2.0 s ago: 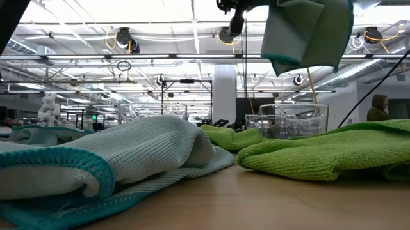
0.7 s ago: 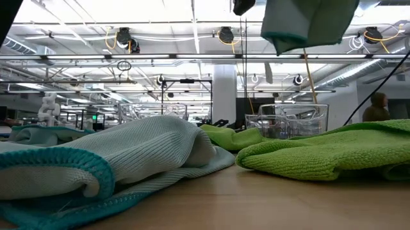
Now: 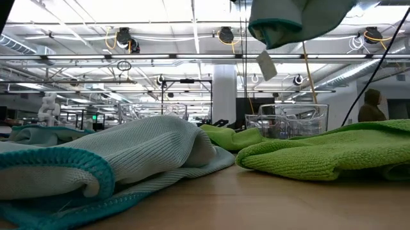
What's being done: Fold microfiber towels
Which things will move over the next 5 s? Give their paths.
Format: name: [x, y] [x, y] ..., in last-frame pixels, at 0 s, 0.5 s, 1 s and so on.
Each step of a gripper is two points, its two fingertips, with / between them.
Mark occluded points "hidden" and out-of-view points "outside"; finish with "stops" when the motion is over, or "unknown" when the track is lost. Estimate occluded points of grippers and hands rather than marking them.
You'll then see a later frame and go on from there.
folded light blue towel with teal trim: [299, 8] [293, 8] [291, 17] [289, 25] [286, 47] [280, 89] [276, 123] [278, 122] [280, 122] [282, 123] [286, 126]
robot's right gripper: outside outside outside outside [285, 29]/[285, 29] [274, 84]/[275, 83] [270, 107]/[270, 106] [275, 118]/[275, 117] [275, 115]/[275, 114] [275, 95]/[275, 95] [286, 120]/[285, 119]

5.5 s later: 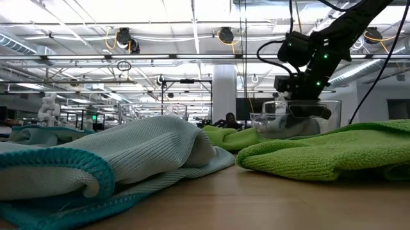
clear plastic bin: [299, 123] [301, 123] [302, 123] [302, 123] [307, 123] [311, 123] stops
robot's left gripper: outside outside outside outside outside [176, 7]/outside [144, 80]/[169, 54] [88, 16]/outside outside/[7, 38] outside outside
robot's right gripper: [286, 127]/[286, 126] [284, 111]/[281, 109] [276, 88]/[281, 95] [276, 121]/[276, 121] [287, 147]/[287, 147] [283, 104]/[283, 104] [288, 70]/[288, 71] [313, 35]/[313, 35] [340, 2]/[340, 2] outside outside

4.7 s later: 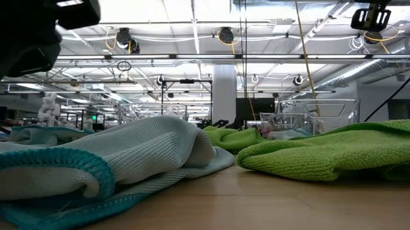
light blue towel with teal trim: [102, 166] [103, 167] [109, 161] [134, 131] [169, 117] [231, 108] [278, 99] [273, 93] [275, 90] [275, 92] [273, 98]
robot's left gripper: outside outside outside [193, 1]/[193, 1] outside outside outside outside outside outside outside

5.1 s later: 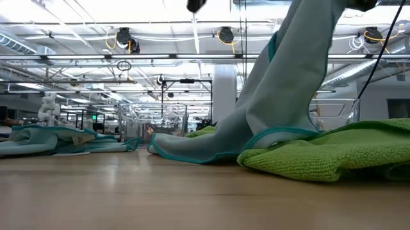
light blue towel with teal trim: [272, 99] [295, 93] [289, 94] [282, 94] [258, 81] [231, 77] [199, 86] [207, 82] [216, 73] [220, 67] [221, 67]
robot's left gripper: outside [274, 51]/[293, 12] [286, 84]/[306, 55] [280, 32]/[280, 31] outside outside outside outside outside outside outside
robot's right gripper: outside outside outside outside outside outside/[304, 1] [345, 58]/[340, 79] [326, 89]/[318, 102] [293, 99]/[288, 109] [260, 110]/[260, 119] [256, 112]/[258, 121]

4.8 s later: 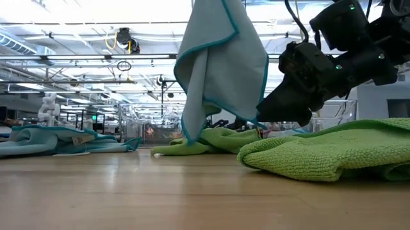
light blue towel with teal trim: [221, 67] [222, 65] [223, 64] [215, 54] [218, 54] [213, 54] [209, 53] [208, 51] [211, 51] [212, 52] [221, 68]
robot's right gripper: [255, 111]/[257, 120] [259, 111]/[261, 121] [261, 109]/[263, 117] [259, 104]/[262, 111] [249, 79]/[249, 89] [249, 82]/[249, 96] [246, 73]/[246, 91] [229, 87]/[232, 103] [225, 100]/[228, 110] [227, 103]/[227, 103] [284, 70]/[284, 70]

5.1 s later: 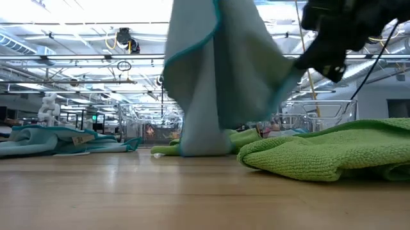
light blue towel with teal trim: [223, 72] [222, 124] [221, 166] [221, 166] [219, 165] [211, 131] [218, 80] [237, 57] [221, 70] [205, 83] [231, 96]
robot's left gripper: outside outside [170, 45]/[190, 14] [176, 96]/[208, 74] [193, 121]/[204, 116] [199, 52]/[199, 52] outside outside outside outside outside
robot's right gripper: [298, 67]/[298, 67] [335, 82]/[335, 82] [346, 81]/[346, 81] [348, 80]/[348, 80] [345, 74]/[345, 74] [351, 49]/[351, 49] outside outside outside outside outside

